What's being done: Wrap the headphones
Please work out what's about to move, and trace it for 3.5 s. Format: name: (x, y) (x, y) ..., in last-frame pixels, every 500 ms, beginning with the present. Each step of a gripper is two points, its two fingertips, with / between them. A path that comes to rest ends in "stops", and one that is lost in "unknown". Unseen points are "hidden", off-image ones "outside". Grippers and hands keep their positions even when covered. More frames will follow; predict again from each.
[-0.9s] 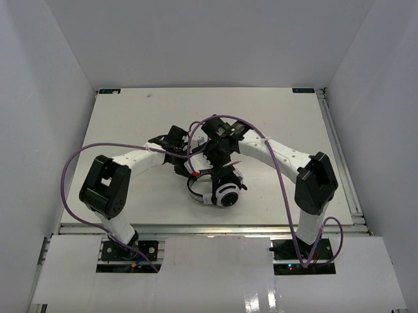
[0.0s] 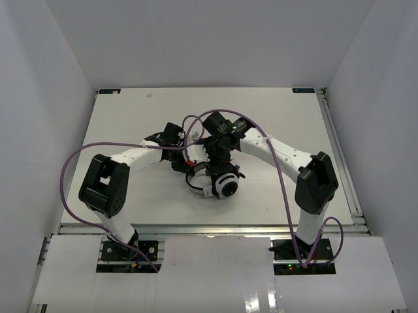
black and white headphones: (215, 179) (214, 174) (209, 167) (202, 155) (191, 138) stops
robot's left gripper: (194, 175)/(194, 175) (194, 171)/(194, 171) (188, 167)/(188, 167) (182, 158)/(182, 158) (170, 148)/(170, 148) (158, 149)/(175, 143) (150, 146)/(168, 148) (162, 163)/(178, 172)
robot's right gripper: (218, 171)/(211, 152) (221, 160)/(220, 140) (217, 151)/(219, 132) (233, 130)/(241, 111) (243, 165)/(253, 147) (254, 165)/(267, 149) (272, 159)/(291, 151) (286, 165)/(307, 162)

